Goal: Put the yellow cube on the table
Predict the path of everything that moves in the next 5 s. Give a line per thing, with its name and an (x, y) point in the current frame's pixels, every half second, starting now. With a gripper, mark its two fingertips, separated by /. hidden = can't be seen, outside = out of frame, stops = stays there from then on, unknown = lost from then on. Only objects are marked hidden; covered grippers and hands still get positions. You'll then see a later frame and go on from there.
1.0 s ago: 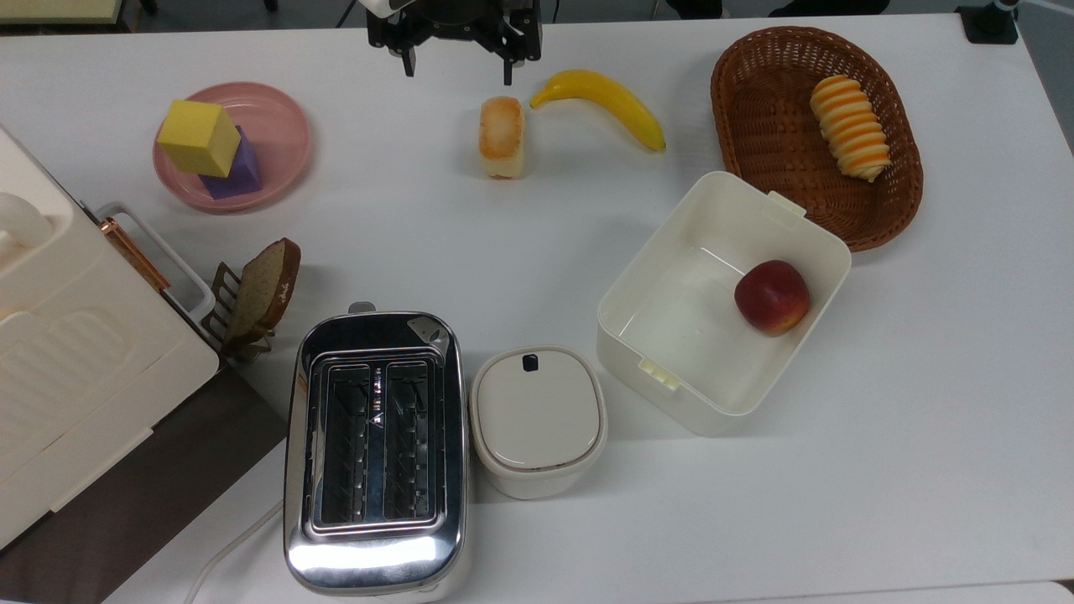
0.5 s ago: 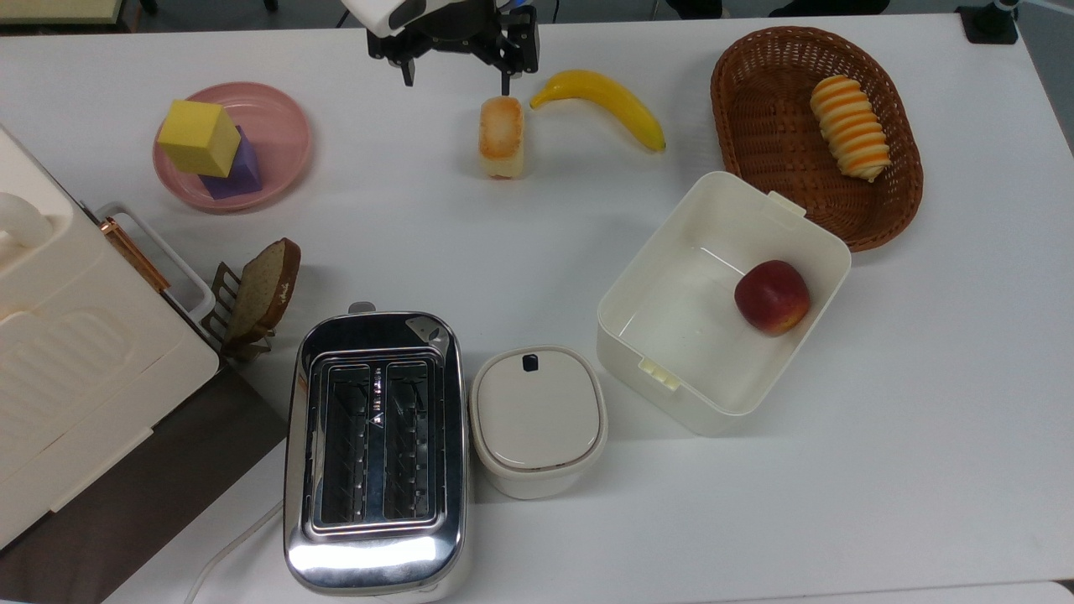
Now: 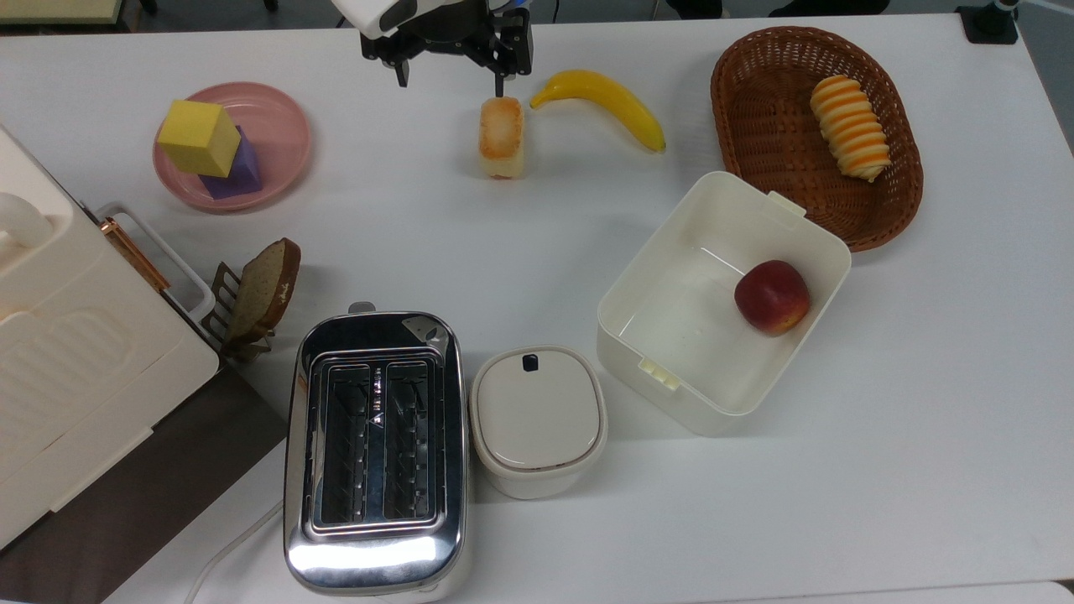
yellow cube: (198, 138) (198, 138) (198, 138) (198, 138) (198, 138) (198, 138) (198, 138) (198, 137) (218, 115) (350, 125) (457, 180)
gripper: (408, 77)/(496, 86) (396, 76)/(484, 87) (377, 76)/(465, 87) (377, 79)/(466, 84) (384, 87)/(472, 89) (215, 68)/(305, 83) (137, 91)/(218, 101) (144, 114)/(221, 119) (173, 102)/(218, 104) (334, 104)/(379, 102) (440, 163)/(484, 163)

